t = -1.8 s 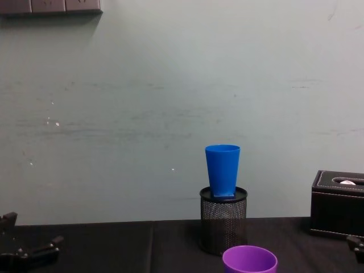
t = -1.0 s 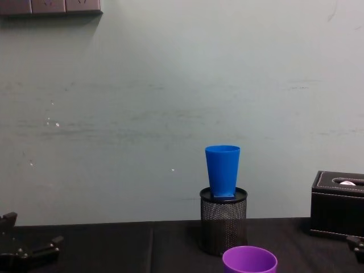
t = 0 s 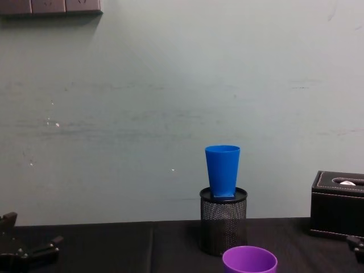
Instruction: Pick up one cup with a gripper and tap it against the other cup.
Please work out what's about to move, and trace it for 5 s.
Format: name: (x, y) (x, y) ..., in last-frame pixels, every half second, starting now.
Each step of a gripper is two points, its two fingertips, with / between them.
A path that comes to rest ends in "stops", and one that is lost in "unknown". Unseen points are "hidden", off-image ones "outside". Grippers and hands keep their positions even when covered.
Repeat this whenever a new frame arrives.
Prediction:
right gripper: (350, 241)/(363, 222) (350, 241)/(363, 222) (350, 238)/(363, 221) (350, 234)/(363, 219) (357, 242)/(363, 225) (293, 272)/(314, 264) (264, 272)/(289, 266) (239, 272)/(264, 260) (230, 272)/(254, 257) (226, 272)/(250, 255) (226, 272)/(246, 261)

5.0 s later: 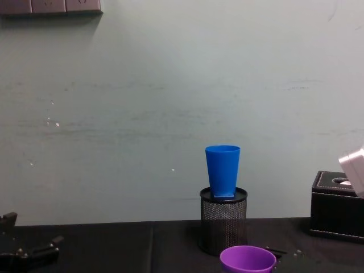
purple plastic cup: (248, 264) (251, 253) (253, 242) (254, 226) (252, 204) (251, 182) stops
right gripper: (226, 272)/(246, 261) (227, 254)/(248, 242) (229, 235)/(249, 223) (229, 214)/(250, 203) (227, 190)/(248, 181) (225, 165)/(247, 160) stops

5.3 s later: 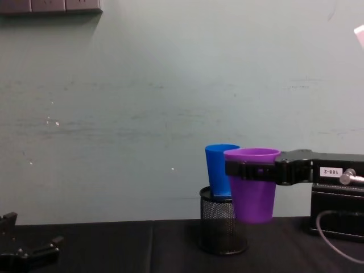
purple plastic cup: (253, 184) (241, 161) (237, 151) (233, 145) (229, 144) (228, 144) (227, 146) (228, 144) stops
right gripper: (227, 168)/(249, 162) (218, 146)/(237, 143) (214, 136)/(232, 133) (211, 131)/(228, 128) (208, 130)/(225, 128) (206, 131)/(223, 128) (205, 132)/(222, 129) (207, 130)/(223, 127) (207, 129)/(223, 126) stops

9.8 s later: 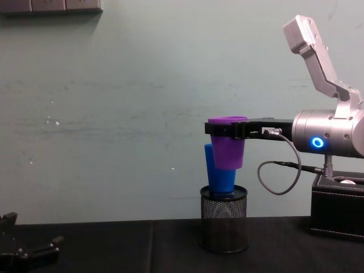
purple plastic cup: (227, 142) (229, 142) (231, 142) (233, 142) (243, 157) (253, 171) (257, 188) (263, 227) (262, 250) (263, 255) (263, 261)
right gripper: (206, 128)/(221, 126) (208, 127)/(223, 125) (209, 126)/(225, 125) (210, 126)/(227, 124) (219, 140)/(238, 137) (229, 154)/(249, 150) (231, 173)/(253, 165) (238, 216)/(259, 203) (239, 251)/(260, 234) (240, 262)/(262, 245) (240, 272)/(262, 255)

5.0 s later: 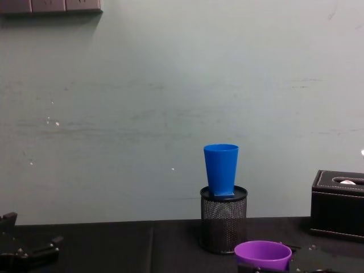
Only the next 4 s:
right gripper: (240, 272)/(262, 255) (241, 272)/(262, 259) (239, 272)/(264, 254) (240, 246)/(266, 225) (253, 204)/(283, 187) (300, 201)/(344, 193) (303, 213)/(348, 202) stops

